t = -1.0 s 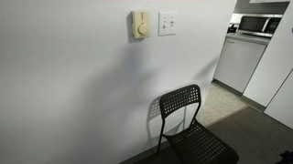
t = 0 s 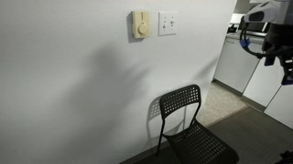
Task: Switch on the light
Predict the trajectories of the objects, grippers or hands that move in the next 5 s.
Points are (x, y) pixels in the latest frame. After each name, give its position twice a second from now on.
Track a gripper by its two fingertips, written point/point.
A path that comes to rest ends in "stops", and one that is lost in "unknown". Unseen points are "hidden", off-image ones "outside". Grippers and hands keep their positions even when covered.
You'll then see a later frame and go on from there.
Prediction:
robot gripper: (267, 65)/(285, 84) (243, 57)/(262, 75) (219, 50)/(238, 66) (203, 42)/(218, 57) (179, 40)/(192, 54) (175, 37)/(187, 51) (177, 33)/(186, 48) (169, 30)/(177, 46) (166, 28)/(173, 43) stops

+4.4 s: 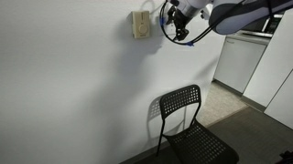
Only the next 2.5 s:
robot gripper: (167, 24)/(174, 40) (166, 26)/(172, 42) (164, 28)/(171, 43) stops

